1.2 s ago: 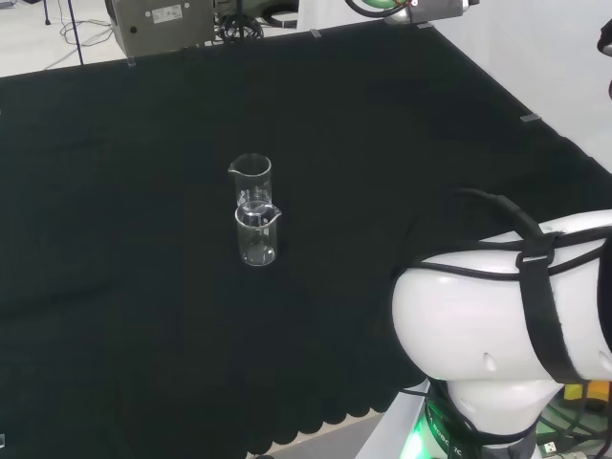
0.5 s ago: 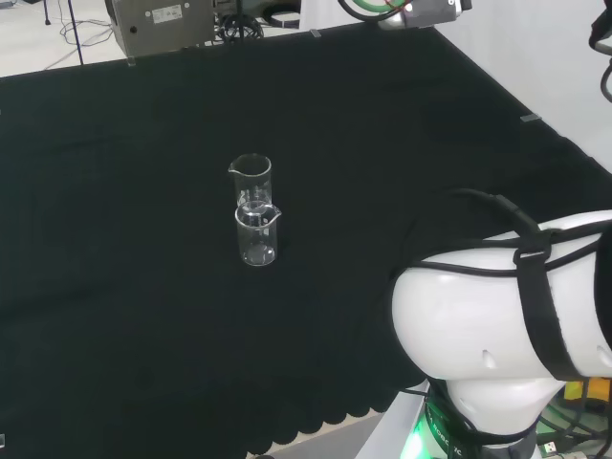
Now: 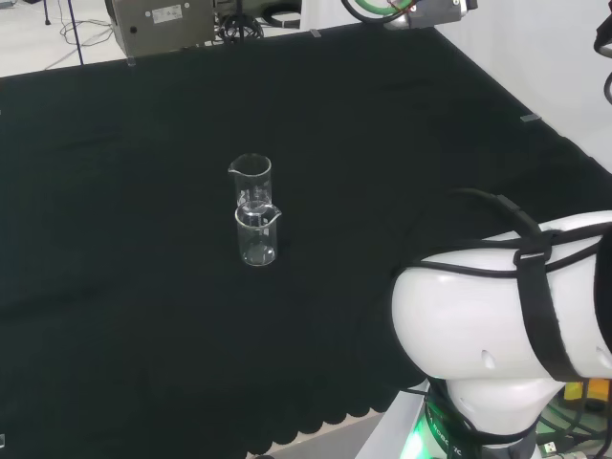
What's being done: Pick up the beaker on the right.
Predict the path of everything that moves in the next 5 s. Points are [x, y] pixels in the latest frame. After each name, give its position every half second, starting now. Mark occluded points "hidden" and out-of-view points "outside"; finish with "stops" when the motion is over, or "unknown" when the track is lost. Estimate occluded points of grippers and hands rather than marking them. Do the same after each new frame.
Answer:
robot's hand: outside outside [319, 7] [295, 71] [283, 113] [265, 130] [265, 139] [255, 150] [242, 157] [240, 162] [239, 164]

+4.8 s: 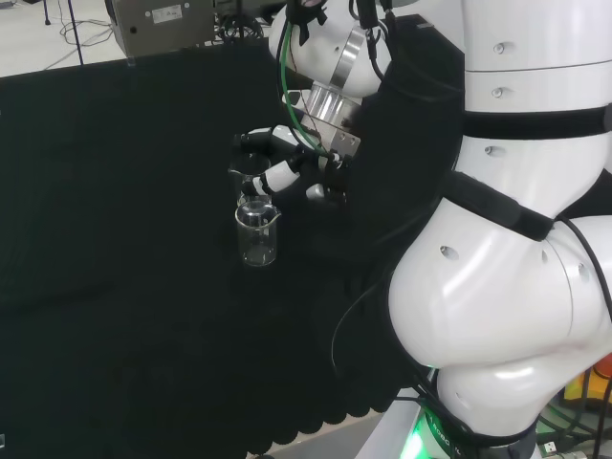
robot's hand: [239, 164] [240, 163] [245, 165] [241, 169] [240, 170] [243, 171] [247, 173] [247, 175] [242, 174] [245, 177] [237, 176]

